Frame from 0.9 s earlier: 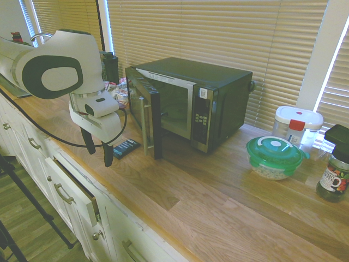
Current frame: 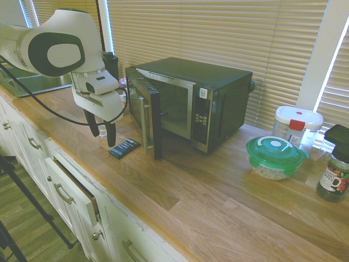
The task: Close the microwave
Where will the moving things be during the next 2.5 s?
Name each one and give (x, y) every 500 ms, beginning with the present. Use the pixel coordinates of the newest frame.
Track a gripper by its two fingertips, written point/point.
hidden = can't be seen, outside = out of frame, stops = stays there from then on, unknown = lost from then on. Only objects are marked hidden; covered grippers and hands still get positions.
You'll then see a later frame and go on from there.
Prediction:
black microwave door: (142, 112) (142, 112) (144, 112) (153, 107) (158, 105) (160, 104)
robot gripper: (96, 136)/(111, 147) (110, 119)/(126, 128) (127, 103)/(143, 110) (145, 97)/(161, 104) (153, 94)/(169, 101) (155, 93)/(171, 100)

